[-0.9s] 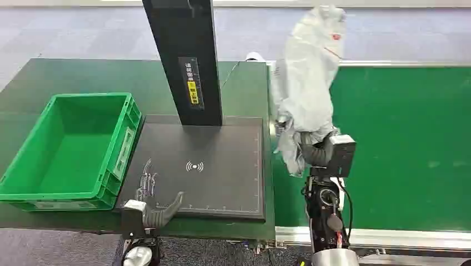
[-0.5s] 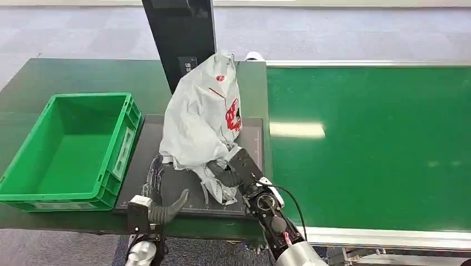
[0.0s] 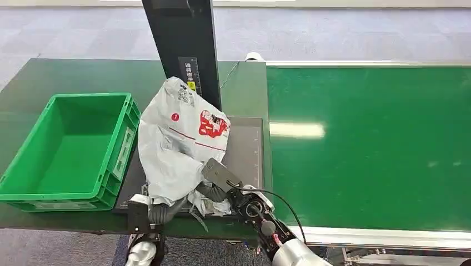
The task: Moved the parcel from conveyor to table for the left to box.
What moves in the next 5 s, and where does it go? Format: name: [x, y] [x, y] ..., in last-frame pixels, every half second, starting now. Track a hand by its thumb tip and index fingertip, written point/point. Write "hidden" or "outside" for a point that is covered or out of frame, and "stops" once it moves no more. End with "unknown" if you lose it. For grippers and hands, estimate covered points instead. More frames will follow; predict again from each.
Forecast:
white plastic parcel with red and black print: [184, 144] [190, 144] [195, 147] [192, 156] [190, 166] [189, 174] [189, 174] [190, 175] [203, 175] [211, 175] [190, 163]
left robot hand: [185, 196]/[160, 162] [160, 192]/[123, 165] [137, 188]/[89, 167] [124, 185]/[69, 167] [111, 182]/[48, 168] [104, 180]/[37, 167] [121, 178]/[60, 160] [161, 183]/[116, 153] [226, 218]/[215, 176] [231, 207]/[228, 182] [201, 189]/[191, 175]
right robot hand: [197, 186]/[202, 166] [214, 185]/[228, 153] [229, 184]/[251, 142] [239, 181]/[262, 137] [248, 177]/[274, 133] [259, 175]/[285, 130] [276, 180]/[296, 132] [291, 182]/[306, 132] [287, 165]/[302, 122] [288, 161]/[303, 123] [289, 164]/[304, 127]

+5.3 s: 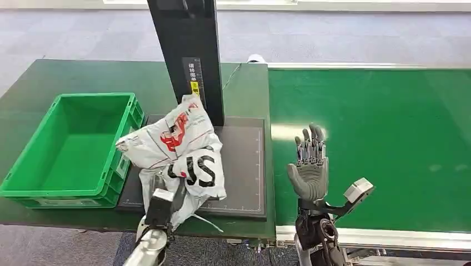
white plastic parcel with red and black print: [177, 156] [134, 140] [73, 118] [81, 99] [92, 99] [100, 103] [97, 105] [79, 104] [80, 107] [86, 110] [92, 113]
left robot hand: [183, 179]/[169, 170] [121, 175]/[110, 160] [66, 150]/[48, 142] [85, 107]/[65, 97] [98, 100]/[72, 84] [106, 103]/[73, 81] [96, 103]/[56, 83] [60, 97]/[14, 92] [71, 118]/[29, 109] [96, 147]/[59, 128] [120, 176]/[88, 147]
right robot hand: [290, 165]/[305, 129] [291, 167]/[305, 132] [288, 164]/[302, 128] [285, 161]/[299, 125] [285, 160]/[299, 126] [285, 161]/[298, 127] [285, 163]/[299, 129] [287, 167]/[300, 133] [287, 168]/[303, 136] [287, 169]/[307, 138] [287, 169]/[311, 140]

